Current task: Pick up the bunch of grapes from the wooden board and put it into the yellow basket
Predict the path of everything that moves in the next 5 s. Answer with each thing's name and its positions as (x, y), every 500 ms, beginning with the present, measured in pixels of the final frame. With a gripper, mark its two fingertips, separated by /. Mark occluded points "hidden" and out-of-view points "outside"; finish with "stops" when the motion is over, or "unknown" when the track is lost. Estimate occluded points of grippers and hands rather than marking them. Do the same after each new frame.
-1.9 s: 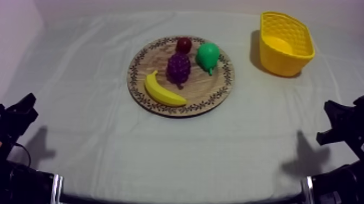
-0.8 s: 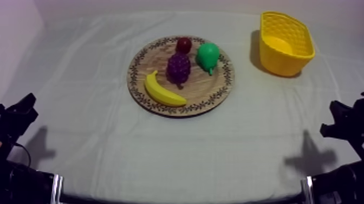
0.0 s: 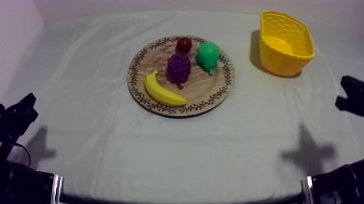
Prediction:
robot's right gripper: (343, 78)/(343, 78) (348, 35)/(349, 35) (335, 6)/(335, 6) outside outside outside outside outside outside outside (186, 1)/outside

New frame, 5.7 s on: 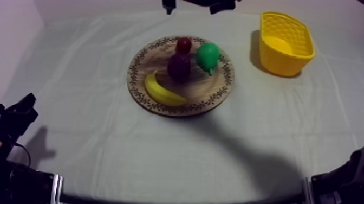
purple bunch of grapes: (179, 69) (179, 69) (179, 69) (179, 69) (181, 68) (184, 66) (192, 62) (231, 63) (273, 53) (291, 39) (295, 30)
robot's right gripper: (171, 18)/(213, 9) (168, 40)/(207, 30) (161, 64)/(195, 52) (163, 70)/(195, 59) (165, 70)/(194, 61) (170, 70)/(191, 63) (178, 64)/(200, 54) (211, 62)/(232, 50) (256, 57)/(278, 48) (290, 21)/(313, 20) (296, 1)/(318, 2)

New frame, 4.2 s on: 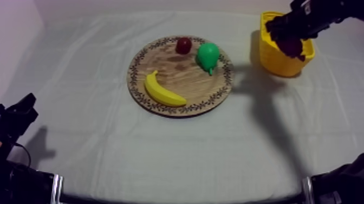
purple bunch of grapes: (289, 44) (293, 36) (297, 27) (299, 25) (293, 35) (290, 44) (288, 50) stops
robot's right gripper: (270, 42)/(293, 37) (296, 10)/(319, 10) (294, 1)/(315, 4) (287, 24)/(306, 25) (282, 35)/(301, 35) (280, 35)/(308, 36) (285, 36)/(314, 36) (299, 43)/(314, 42) (316, 61)/(318, 61) (327, 91)/(327, 91) (333, 109)/(334, 109)

